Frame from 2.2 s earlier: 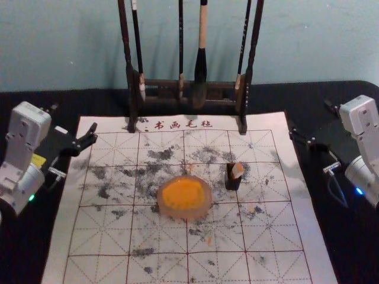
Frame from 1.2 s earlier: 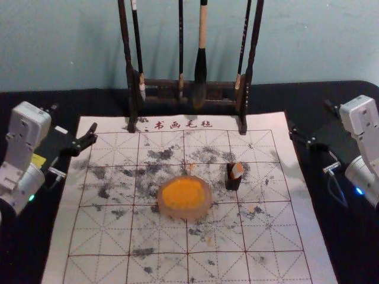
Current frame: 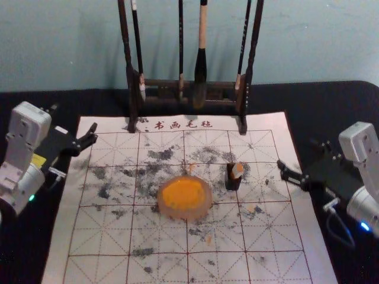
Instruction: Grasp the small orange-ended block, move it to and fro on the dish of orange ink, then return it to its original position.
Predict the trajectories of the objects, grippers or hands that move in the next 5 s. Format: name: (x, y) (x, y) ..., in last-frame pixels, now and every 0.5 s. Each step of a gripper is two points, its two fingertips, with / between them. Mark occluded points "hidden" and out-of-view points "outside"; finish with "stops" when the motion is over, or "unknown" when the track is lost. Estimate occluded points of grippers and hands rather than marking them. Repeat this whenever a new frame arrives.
small orange-ended block: (236, 175) (236, 175) (236, 175) (236, 175) (236, 175) (236, 175) (235, 175) (235, 175) (238, 168) (233, 165) (215, 165)
robot's right gripper: (279, 162)/(310, 141) (248, 188)/(276, 165) (226, 178)/(256, 159) (219, 168)/(249, 150) (218, 170)/(248, 152) (220, 168)/(245, 153) (228, 164)/(239, 157) (232, 162)/(236, 160) (234, 158)/(238, 156) (243, 142)/(247, 140) (226, 134)/(230, 131)

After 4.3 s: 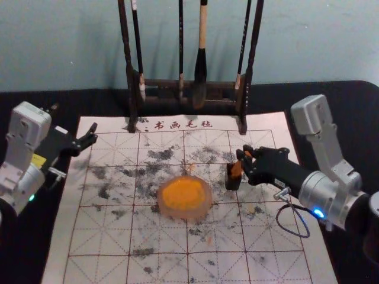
small orange-ended block: (240, 164) (222, 165) (204, 165) (189, 169) (186, 175) (187, 179) (187, 179) (191, 181) (188, 184) (183, 187) (179, 190)
robot's right gripper: (240, 150)/(244, 147) (236, 135)/(241, 131) (204, 141)/(208, 136) (183, 159)/(186, 154) (179, 165)/(182, 160) (180, 169)/(183, 164) (180, 168)/(183, 163) (184, 169)/(187, 165) (188, 175)/(190, 170) (182, 181)/(185, 176) (172, 180)/(175, 175)

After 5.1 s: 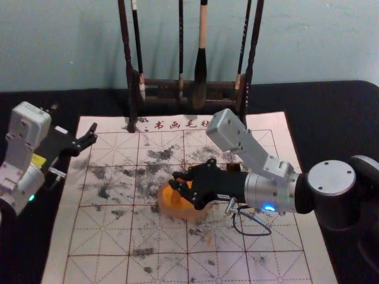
small orange-ended block: (178, 191) (182, 185) (187, 180) (192, 181) (195, 186) (190, 191) (183, 194) (180, 188) (181, 181) (185, 180) (190, 182)
robot's right gripper: (171, 180)/(173, 175) (171, 173)/(173, 168) (178, 167)/(181, 163) (188, 168)/(191, 164) (191, 176)/(193, 171) (184, 182)/(186, 177) (176, 184)/(178, 179) (171, 176)/(174, 172) (175, 168)/(178, 164) (180, 168)/(183, 164) (186, 169)/(188, 164)

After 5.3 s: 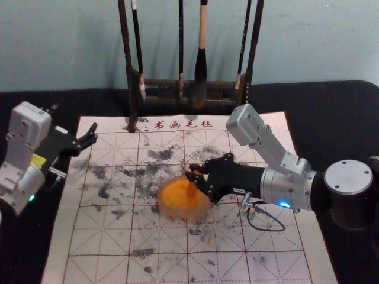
small orange-ended block: (193, 184) (190, 188) (186, 190) (182, 187) (184, 182) (186, 176) (203, 156) (232, 153) (243, 160) (244, 162) (241, 164)
robot's right gripper: (188, 172)/(190, 167) (186, 177)/(189, 172) (180, 179)/(183, 175) (173, 175)/(176, 171) (177, 168)/(180, 163) (180, 165)/(183, 160) (196, 143)/(199, 138) (235, 136)/(238, 133) (243, 144)/(246, 142) (244, 146)/(248, 144) (241, 147)/(245, 144)

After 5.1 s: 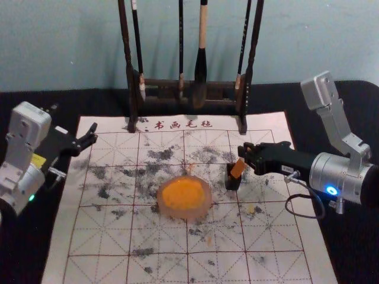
robot's right gripper: (240, 147)/(244, 145) (239, 147)/(243, 145) (238, 150)/(242, 148) (233, 156)/(237, 154) (233, 157)/(237, 154) (227, 159)/(240, 151) (221, 163)/(246, 148) (241, 122)/(273, 106) (265, 132)/(300, 119) stops

